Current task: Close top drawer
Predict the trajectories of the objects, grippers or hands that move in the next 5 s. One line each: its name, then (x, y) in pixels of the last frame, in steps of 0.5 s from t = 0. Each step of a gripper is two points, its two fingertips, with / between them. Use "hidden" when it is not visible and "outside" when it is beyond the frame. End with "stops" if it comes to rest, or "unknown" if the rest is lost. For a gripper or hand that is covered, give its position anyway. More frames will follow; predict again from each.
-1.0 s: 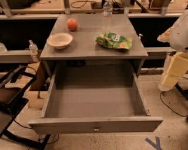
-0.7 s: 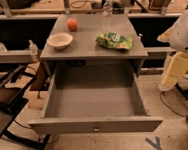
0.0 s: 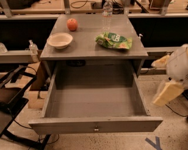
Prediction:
gray wooden drawer: (95, 96) (95, 96) (95, 96) (95, 96) (95, 96) (96, 91) (95, 88) (95, 85) (94, 79) (94, 75) (94, 74)
robot gripper: (152, 65)/(154, 103) (137, 106)/(136, 117) (131, 123)/(132, 128) (127, 130)/(128, 134) (122, 128)/(122, 131) (122, 121)/(122, 125) (121, 116)/(121, 119) (119, 111)/(119, 114) (116, 101)/(115, 103) (114, 97)/(114, 99) (112, 92)/(112, 94)

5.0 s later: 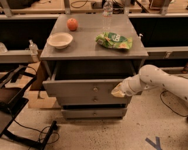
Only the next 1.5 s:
gray wooden drawer: (94, 74) (94, 73) (94, 71) (94, 69)
robot gripper: (112, 92)/(112, 94) (111, 90)/(111, 92) (111, 86)/(111, 88) (111, 82)/(111, 84)

